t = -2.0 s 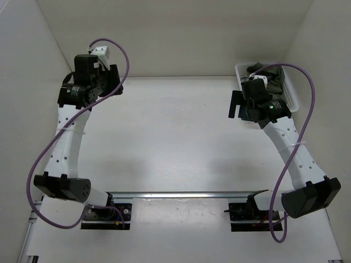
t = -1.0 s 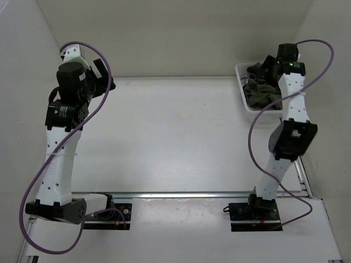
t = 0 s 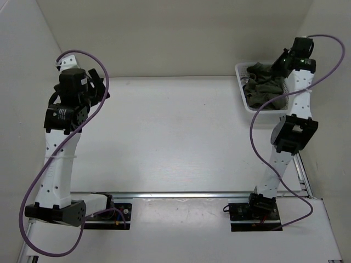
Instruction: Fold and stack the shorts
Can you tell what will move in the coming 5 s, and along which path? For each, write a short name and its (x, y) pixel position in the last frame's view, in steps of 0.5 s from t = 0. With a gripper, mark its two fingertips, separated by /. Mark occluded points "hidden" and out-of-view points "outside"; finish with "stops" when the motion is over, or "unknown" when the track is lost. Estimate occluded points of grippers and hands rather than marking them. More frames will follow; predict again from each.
olive green shorts: (264, 87) (264, 87) (264, 87) (261, 77) (213, 104) (183, 143) (178, 151) (178, 149) (183, 120) (173, 125) (170, 130)
robot's left gripper: (82, 98)/(102, 89) (85, 106)/(105, 97) (93, 110)/(112, 103) (90, 111)/(110, 102) (74, 113)/(94, 101) (82, 116)/(89, 112) (128, 151)/(145, 146) (138, 156)/(150, 153) (148, 113)/(148, 113) (117, 99)/(123, 95) (117, 126)/(120, 124)
robot's right gripper: (270, 70)/(270, 70) (262, 78)/(277, 87) (258, 90)/(269, 98) (264, 78)/(264, 78) (195, 47)/(202, 46) (205, 120)/(209, 120) (174, 176)/(190, 167) (170, 187)/(174, 183) (200, 137)/(201, 136) (221, 93)/(224, 93) (229, 133)/(235, 133)

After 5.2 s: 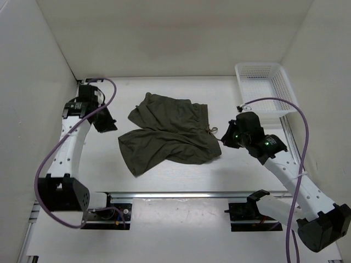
olive green shorts: (171, 131) (171, 131) (171, 131) (169, 116) (168, 100) (172, 95) (177, 125) stops
robot's left gripper: (117, 128)/(117, 128) (133, 171)/(140, 167) (141, 169)/(141, 169) (139, 147)/(139, 147) (130, 103)/(130, 103) (117, 104)/(117, 104) (122, 139)/(124, 138) (125, 172)/(136, 162) (133, 151)/(133, 151) (124, 114)/(124, 114) (120, 161)/(134, 151)
robot's right gripper: (222, 139)/(222, 139) (212, 154)/(220, 157) (212, 153)/(225, 160) (207, 155)/(217, 161) (209, 101)/(209, 101) (217, 101)/(220, 102) (224, 132)/(234, 135) (219, 167)/(226, 171) (209, 153)/(217, 159) (214, 116)/(214, 116) (212, 144)/(224, 152)

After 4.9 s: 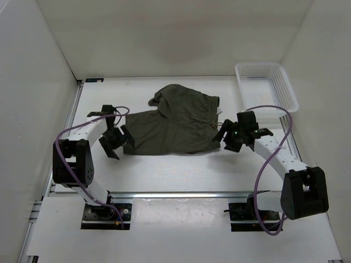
olive green shorts: (177, 124) (177, 117) (177, 109) (181, 114) (184, 119) (184, 121) (183, 121) (183, 121) (183, 120) (183, 120) (184, 126)
robot's left gripper: (119, 158)/(133, 148) (130, 149)/(130, 149) (124, 123)/(124, 123) (124, 132)/(124, 132) (125, 128)/(125, 128) (127, 128)/(128, 128) (130, 126)/(130, 126) (131, 132)/(136, 129) (134, 130)/(134, 130) (127, 125)/(127, 125) (127, 154)/(127, 154)
robot's right gripper: (213, 140)/(224, 147) (211, 145)/(213, 147) (218, 122)/(218, 122) (225, 134)/(225, 134) (224, 134)/(224, 134) (223, 134)/(223, 134) (220, 124)/(220, 124) (220, 124)/(220, 124) (220, 124)/(220, 124) (221, 126)/(221, 126) (229, 145)/(229, 145)

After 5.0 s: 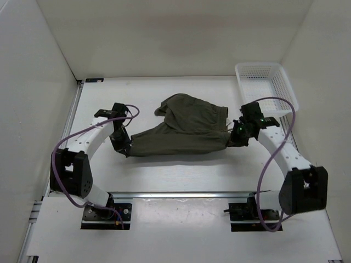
olive green shorts: (185, 128) (181, 102) (176, 96) (185, 132) (185, 132) (185, 132) (185, 131) (183, 124) stops
robot's left gripper: (127, 154)/(127, 154) (129, 86)/(129, 86) (121, 89)/(121, 89) (128, 152)/(133, 149) (127, 166)/(138, 159) (137, 154)/(137, 154) (137, 154)/(137, 154) (137, 152)/(137, 152) stops
robot's right gripper: (228, 144)/(228, 144) (226, 91)/(226, 91) (231, 97)/(231, 97) (225, 134)/(241, 140) (227, 160)/(238, 166) (222, 159)/(231, 165) (224, 152)/(225, 153) (224, 123)/(224, 123) (220, 119)/(225, 121) (223, 118)/(233, 124) (205, 128)/(217, 137)

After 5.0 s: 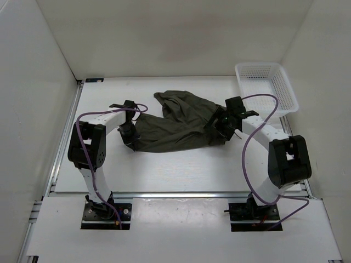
olive green shorts: (181, 123) (181, 123) (181, 123) (182, 106) (185, 88) (187, 123) (183, 102) (168, 79) (172, 133) (172, 138) (172, 138)
robot's left gripper: (136, 150)/(136, 150) (135, 150)/(135, 150) (135, 150)/(135, 150) (138, 118)/(138, 118) (122, 81)/(122, 81) (133, 157)/(133, 157) (129, 89)/(129, 89) (112, 65)/(112, 65) (122, 159)/(134, 152) (126, 111)/(126, 111) (134, 122)/(139, 120)
robot's right gripper: (205, 127)/(216, 137) (208, 127)/(214, 133) (212, 130)/(212, 130) (219, 94)/(219, 94) (230, 67)/(230, 67) (230, 154)/(231, 154) (227, 81)/(227, 81) (228, 66)/(228, 66) (226, 148)/(242, 155) (234, 128)/(235, 129) (216, 108)/(227, 113)

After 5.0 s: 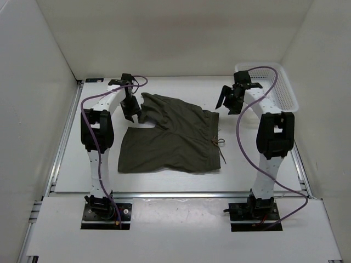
olive green shorts: (172, 138) (172, 138) (171, 138) (165, 139) (165, 139) (165, 139) (165, 139) (165, 138) stops
robot's left gripper: (134, 122)/(139, 119) (136, 123)/(141, 121) (132, 122)/(132, 122) (116, 127)/(120, 125) (123, 99)/(124, 98) (134, 101)/(141, 96) (142, 100)/(142, 100) (134, 97)/(134, 97) (126, 96)/(132, 91) (133, 97)/(141, 92) (138, 95)/(138, 95)
robot's right gripper: (216, 108)/(228, 113) (212, 114)/(217, 116) (214, 115)/(214, 115) (215, 114)/(215, 114) (213, 107)/(220, 109) (211, 106)/(218, 108) (211, 111)/(217, 113) (213, 111)/(213, 111) (213, 108)/(214, 108) (210, 107)/(218, 108) (213, 108)/(213, 108)

